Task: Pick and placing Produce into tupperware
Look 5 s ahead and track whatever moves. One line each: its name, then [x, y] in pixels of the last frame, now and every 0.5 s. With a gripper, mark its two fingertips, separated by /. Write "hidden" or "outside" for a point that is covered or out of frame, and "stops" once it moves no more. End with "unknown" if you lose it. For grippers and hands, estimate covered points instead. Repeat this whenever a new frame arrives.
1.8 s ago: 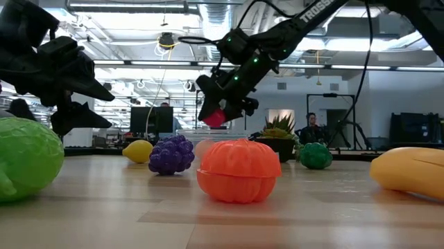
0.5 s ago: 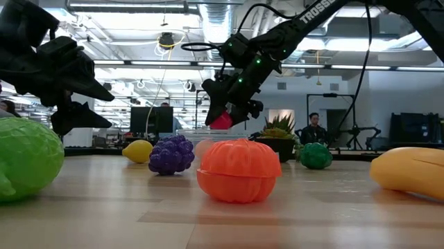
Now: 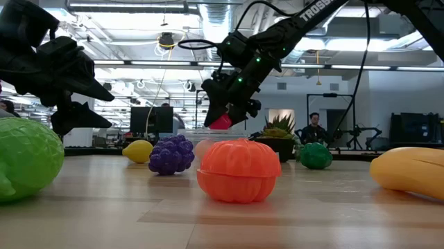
red toy fruit: [220, 122] [221, 122] [224, 125] [224, 126] [229, 138] [234, 146] stops
robot's right gripper: [207, 124]/[221, 129] [208, 125]/[222, 129] [211, 128]/[225, 132] [210, 128]/[224, 132] [209, 127]/[225, 133] [208, 126]/[224, 133] [209, 126]/[224, 132] [212, 127]/[226, 132] [221, 125]/[233, 129] [223, 96]/[235, 103] [228, 76]/[237, 86]

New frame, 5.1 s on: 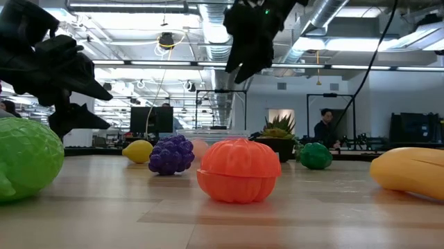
robot's left gripper: [109, 127]/[110, 102] [105, 128]/[107, 98] [129, 54]/[112, 16] [141, 43]/[119, 19] [147, 20]/outside [140, 34]/outside [132, 6]/outside outside [85, 38]/outside [96, 46]/outside [94, 91]/outside
robot's right gripper: [230, 70]/[238, 82] [240, 29]/[248, 45] outside/[266, 17] outside/[301, 9] outside/[370, 24] [393, 4]/[391, 41] outside/[394, 35] outside/[352, 11] outside/[310, 7] outside outside

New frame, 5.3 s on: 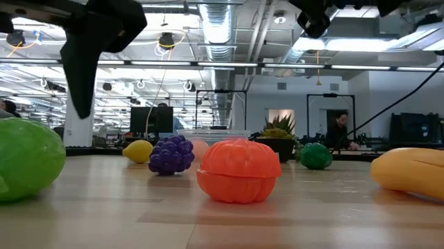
light green toy vegetable: [17, 160] [17, 160] [12, 160] [13, 160] [26, 160] [34, 159] [34, 158] [53, 146] [104, 118] [154, 91] [174, 54]
robot's left gripper: [82, 117]/outside [80, 140]/outside [80, 148]/outside [62, 150]/outside [86, 150]/outside [83, 186]/outside [76, 187]/outside [71, 186]/outside [118, 149]/[59, 155] [166, 117]/[131, 116] [197, 68]/[177, 60]

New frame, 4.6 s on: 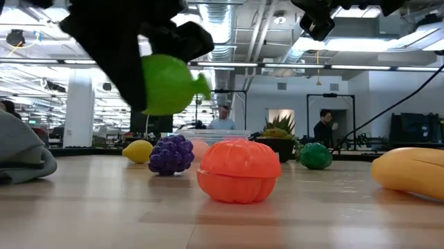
light green toy vegetable: [164, 85] [176, 46] [189, 8] [186, 11] [178, 25] [180, 50] [187, 82] [210, 107] [211, 119] [209, 129] [212, 142]
robot's left gripper: [174, 111]/[141, 109] [200, 57]/[183, 49] [207, 11]/[202, 2] [201, 1]/outside [182, 17]/[183, 10] [189, 61]/[191, 58] [195, 90]/[197, 87] [215, 115]/[219, 113] [215, 128]/[219, 127] [210, 136]/[213, 135] [213, 142]/[216, 141]
robot's right gripper: outside/[293, 2] outside/[293, 1] outside outside outside outside outside/[277, 2] outside/[276, 9] outside/[277, 14] stops

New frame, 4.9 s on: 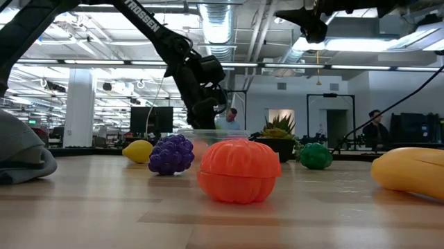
robot's left gripper: [213, 142]/[216, 141] [214, 141]/[218, 141] [214, 137]/[218, 136] [202, 110]/[203, 107] [170, 98]/[169, 90] [134, 118]/[138, 109] [138, 121]/[145, 115] [139, 134]/[146, 130] [141, 140]/[148, 137] [134, 153]/[140, 151] [133, 160]/[139, 158]
robot's right gripper: outside/[276, 15] outside/[277, 16] outside/[277, 16] outside/[277, 17] outside/[277, 17] outside/[277, 12] outside/[277, 12] outside/[277, 10] stops

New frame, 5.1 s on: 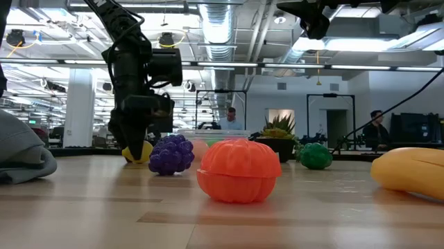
yellow toy lemon: [139, 151] [139, 151] [139, 151] [152, 135] [166, 119] [197, 83] [203, 77] [207, 76] [210, 89] [212, 120] [210, 124]
robot's left gripper: [131, 162]/[137, 159] [139, 161]/[146, 158] [140, 160]/[145, 159] [141, 158]/[146, 155] [168, 129]/[172, 123] [201, 93]/[205, 85] [207, 85]/[212, 79] [211, 83]/[216, 77] [214, 97]/[218, 91] [216, 125]/[221, 121] [213, 130]/[218, 127]
robot's right gripper: outside/[278, 7] outside/[278, 7] outside/[278, 7] outside/[278, 8] outside/[278, 8] outside/[279, 11] outside/[279, 11] outside/[278, 12] outside/[278, 14] outside/[279, 17] outside/[280, 21]

